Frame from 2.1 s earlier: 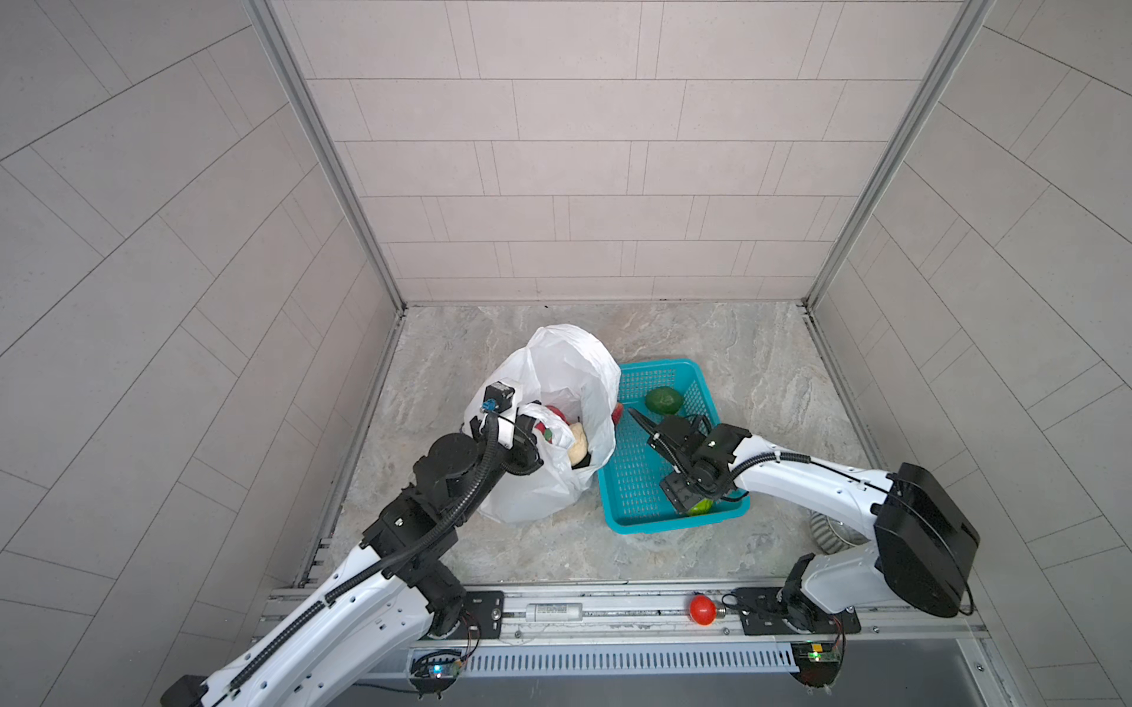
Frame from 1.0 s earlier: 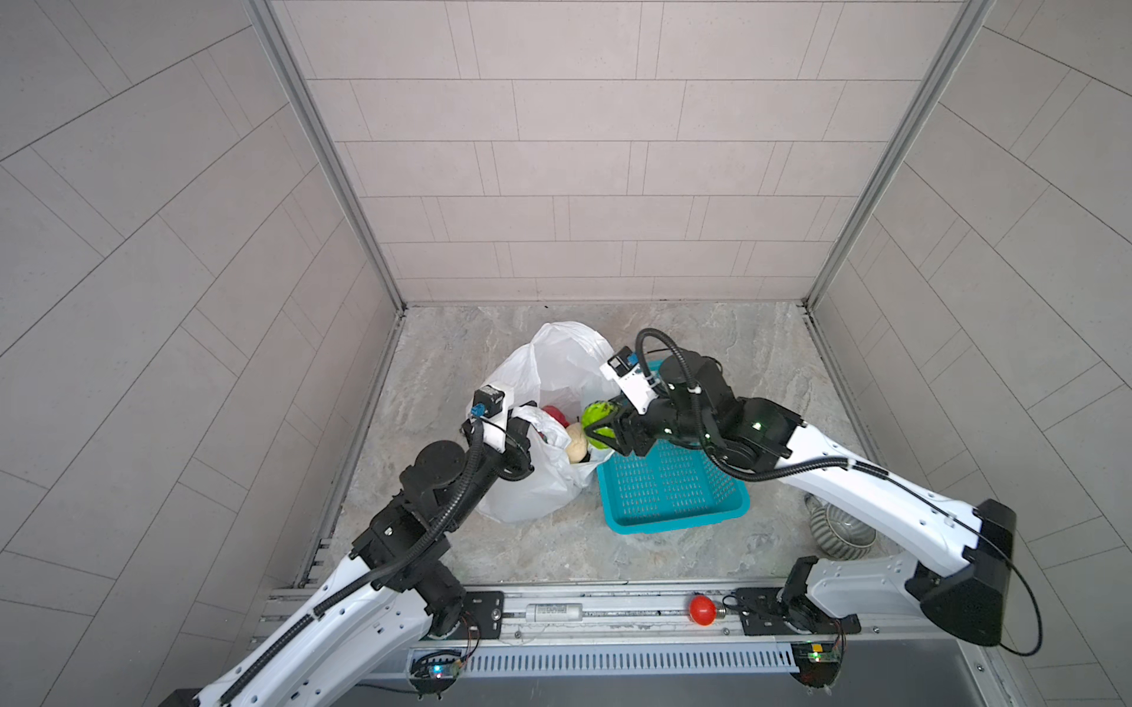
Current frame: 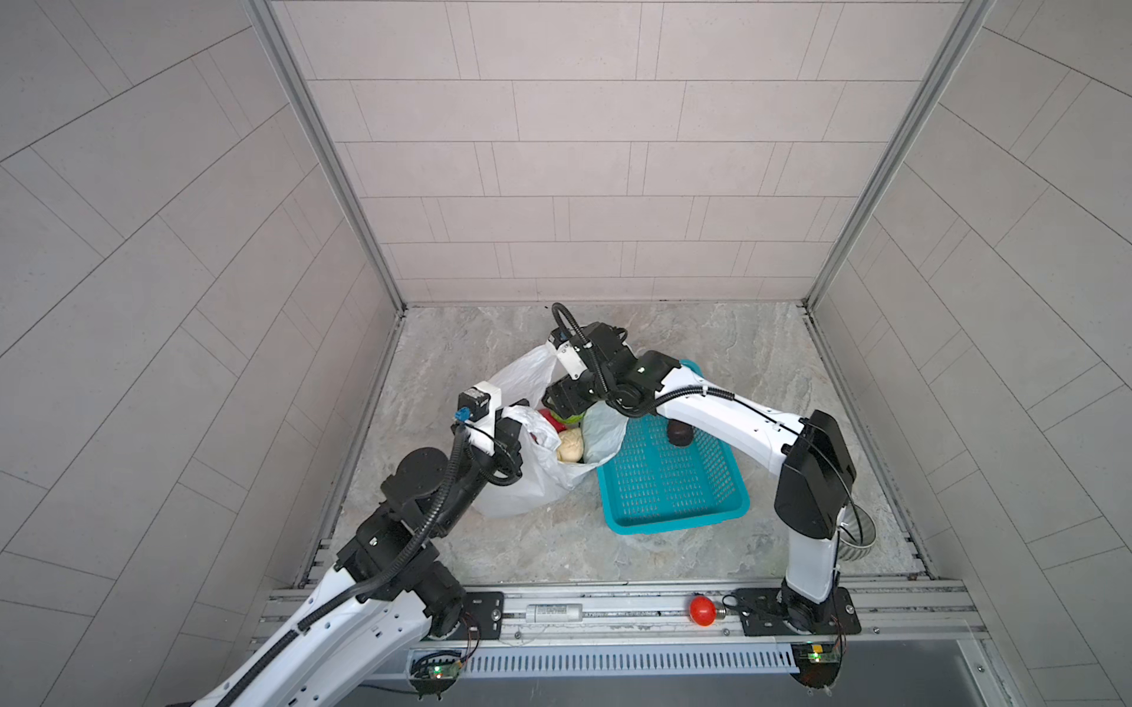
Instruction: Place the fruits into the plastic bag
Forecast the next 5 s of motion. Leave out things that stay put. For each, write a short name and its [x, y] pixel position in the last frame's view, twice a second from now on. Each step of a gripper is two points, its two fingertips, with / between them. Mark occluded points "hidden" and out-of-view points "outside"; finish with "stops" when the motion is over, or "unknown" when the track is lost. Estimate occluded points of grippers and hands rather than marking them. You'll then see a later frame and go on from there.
dark brown round fruit: [679, 431] [679, 431] [679, 431] [678, 431] [676, 430] [646, 421] [589, 412] hidden [568, 468] stops
right gripper: [545, 408]/[566, 389] [592, 421]/[609, 400] [640, 433]/[652, 411] [668, 440]/[676, 417] [667, 440]/[672, 417] [636, 433]/[646, 407] [579, 423]/[592, 398] [553, 467]/[569, 451] [557, 448]/[579, 420] [661, 392]/[654, 360] [666, 396]/[663, 368]

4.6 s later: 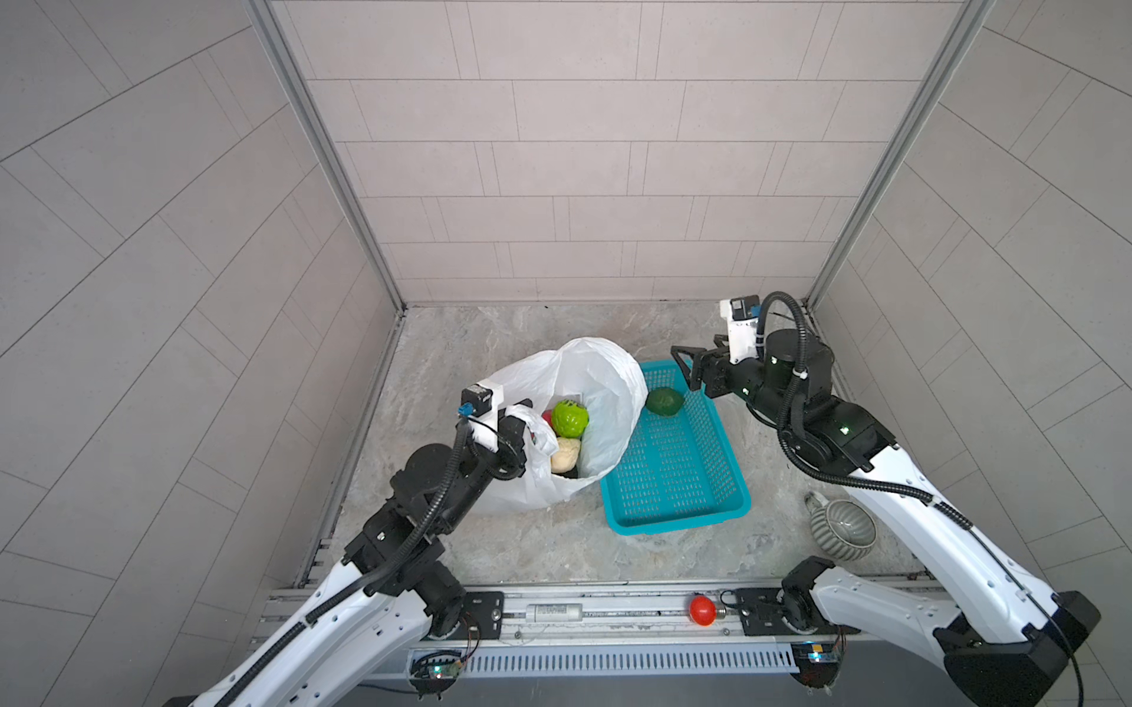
dark green avocado: [663, 399] [663, 399] [664, 400] [665, 401] [665, 391] [640, 369] [568, 422] hidden [570, 472] stops
right gripper: [686, 380]/[672, 348] [661, 400]/[661, 373] [651, 410]/[656, 385] [652, 413]/[656, 389] [651, 406]/[659, 381] [622, 388]/[647, 363] [556, 450]/[575, 422] [550, 484]/[568, 465] [554, 459]/[580, 438] [630, 403]/[639, 375] [666, 384]/[665, 353]

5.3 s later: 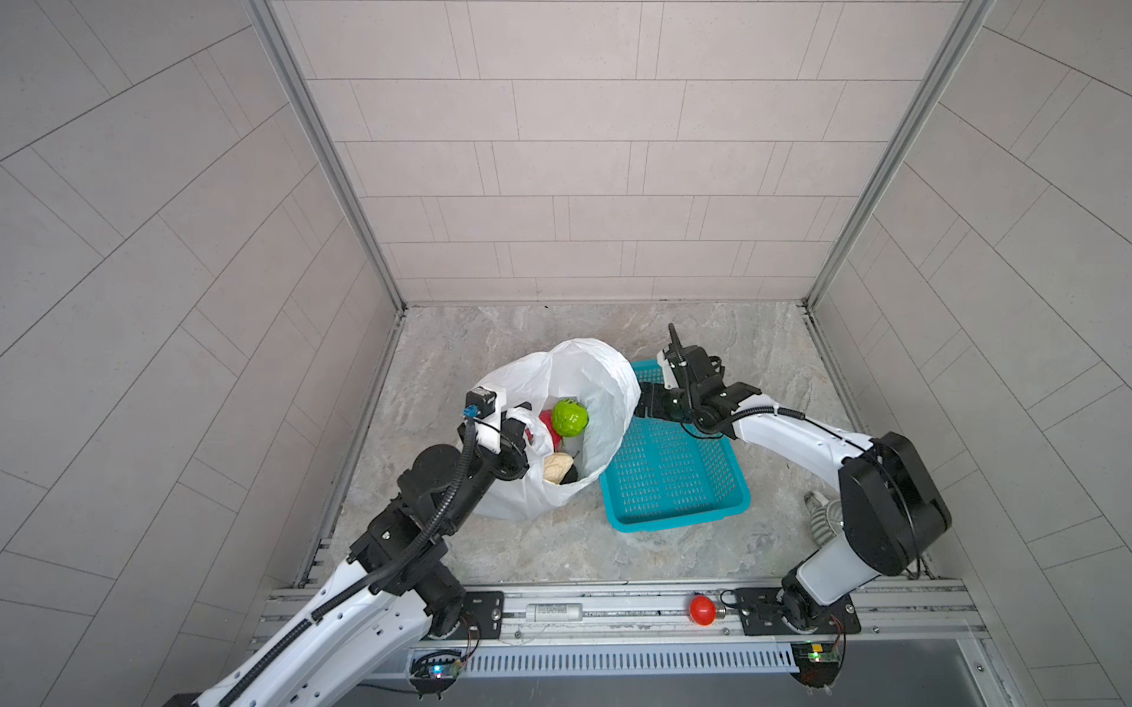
bright green bumpy fruit: [570, 417] [570, 417] [570, 417] [570, 417] [570, 417] [569, 417] [568, 417] [569, 417] [569, 417] [570, 393] hidden
strawberry with leafy top: hidden hidden hidden [656, 362] [608, 374] [575, 409] [571, 454] [573, 453] [575, 451] hidden hidden
left gripper: [524, 407]/[529, 412] [522, 408]/[528, 413] [524, 407]/[529, 413] [525, 406]/[531, 411] [518, 403]/[523, 408] [508, 401]/[514, 406] [501, 399]/[506, 405] [508, 396]/[513, 402] [515, 393]/[520, 398] [533, 377]/[538, 382] [557, 367]/[563, 373]
right gripper: [637, 414]/[640, 385] [627, 417]/[630, 397] [625, 417]/[629, 399] [640, 394]/[642, 376] [601, 384]/[610, 366] [559, 408]/[577, 389] [547, 433]/[570, 412] [569, 403]/[583, 389] [592, 374]/[597, 367] [582, 339]/[586, 334] [587, 348]/[590, 342]

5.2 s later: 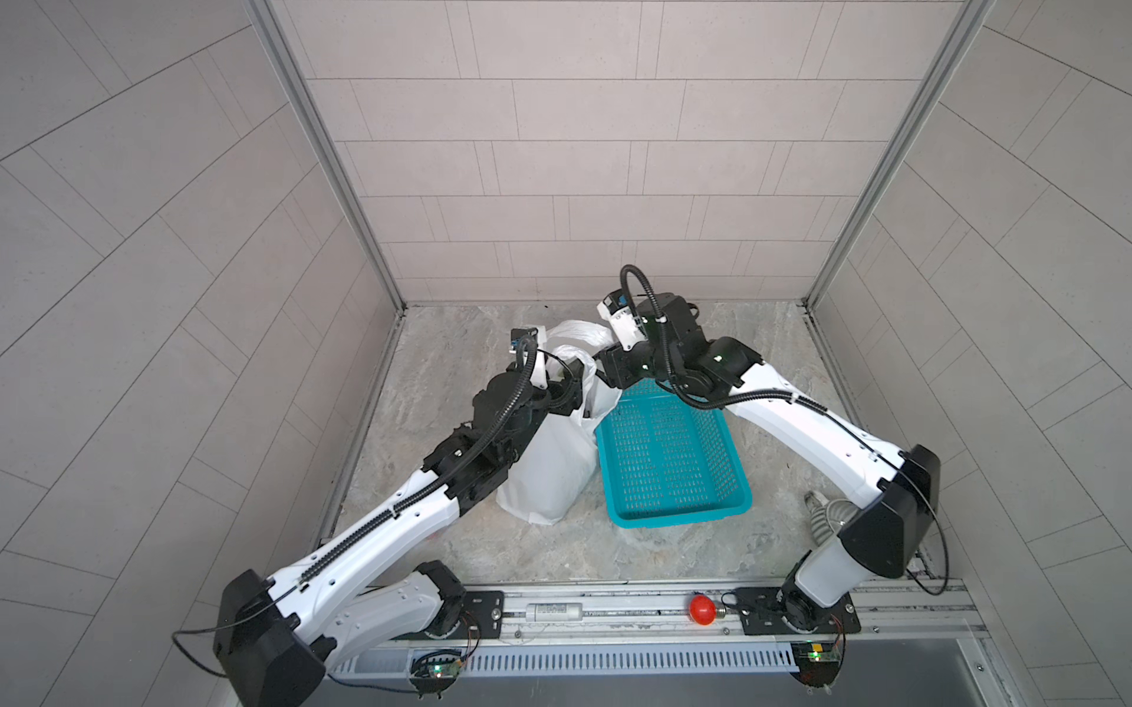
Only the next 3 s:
left gripper: [573, 362]/[578, 368] [540, 368]/[564, 364] [465, 378]/[500, 374] [423, 368]/[459, 360] [432, 387]/[467, 382] [442, 403]/[483, 399] [442, 399]/[485, 396]
right gripper: [594, 364]/[598, 357] [685, 380]/[672, 353] [721, 385]/[719, 360] [728, 417]/[730, 396] stops

